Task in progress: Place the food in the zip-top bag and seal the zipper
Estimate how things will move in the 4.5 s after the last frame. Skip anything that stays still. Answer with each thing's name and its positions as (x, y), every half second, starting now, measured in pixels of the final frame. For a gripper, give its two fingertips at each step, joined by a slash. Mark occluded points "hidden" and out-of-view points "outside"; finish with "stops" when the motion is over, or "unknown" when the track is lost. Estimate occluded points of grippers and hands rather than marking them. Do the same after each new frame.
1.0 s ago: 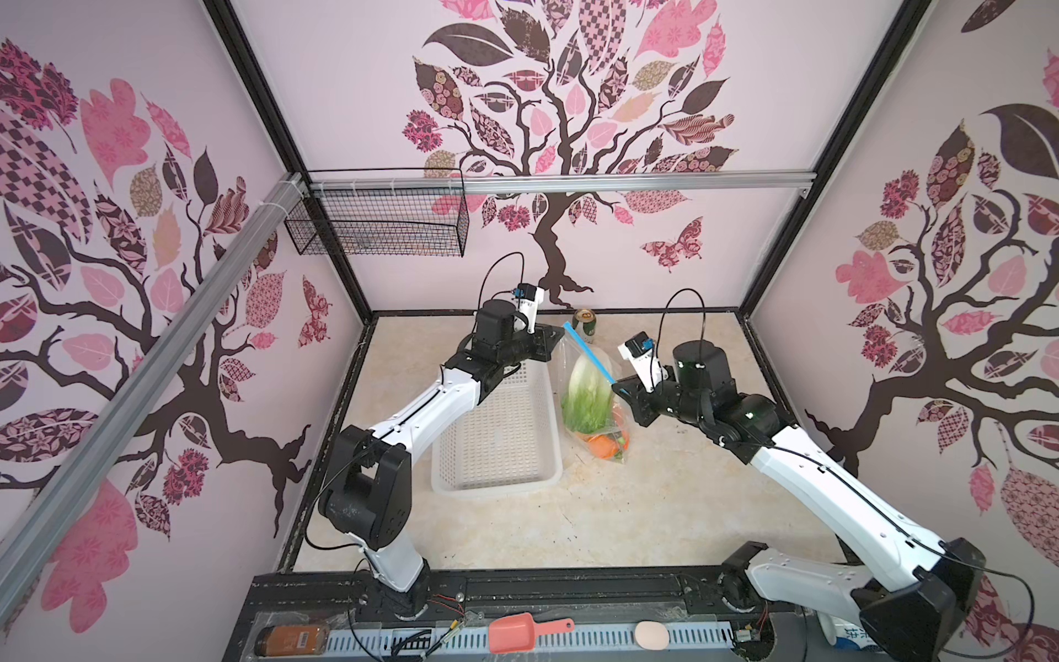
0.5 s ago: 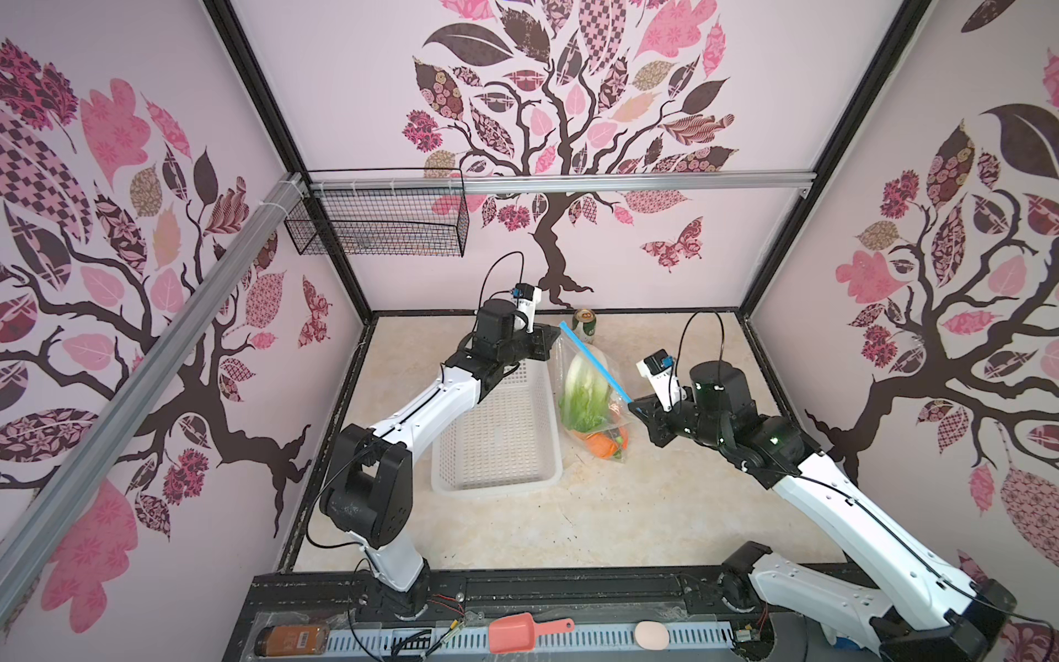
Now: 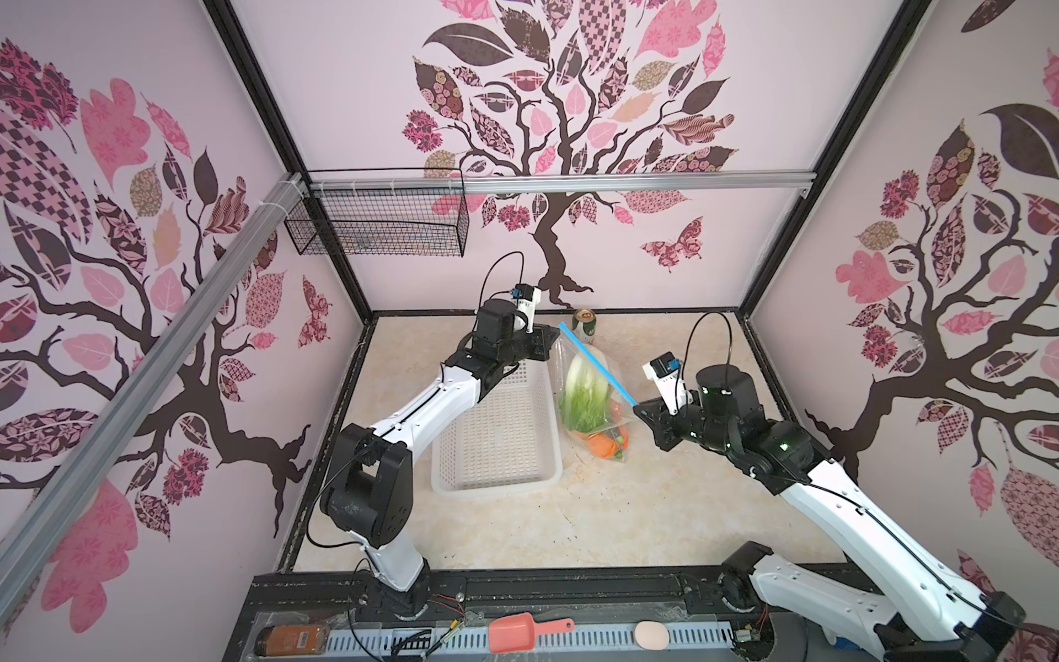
zip-top bag of vegetables: (594, 401) (593, 398) (592, 397) (597, 404) (619, 412) (626, 409) (618, 402) stops
robot's left gripper: (555, 330)/(556, 330) (560, 328)/(561, 328) (559, 328)/(567, 329) (506, 303)/(544, 302) (488, 290)/(530, 290) (486, 288)/(528, 289) (464, 284)/(506, 278) (374, 335)/(412, 313) (360, 385)/(402, 371) (363, 398)/(405, 386)
robot's right gripper: (634, 411)/(637, 409) (610, 393)/(631, 379) (598, 374)/(599, 374) (600, 363)/(600, 363) (644, 385)/(645, 385) (677, 403)/(677, 403) (646, 380)/(653, 381) (650, 371)/(681, 376) (681, 386)/(721, 396) (682, 396)/(721, 404)

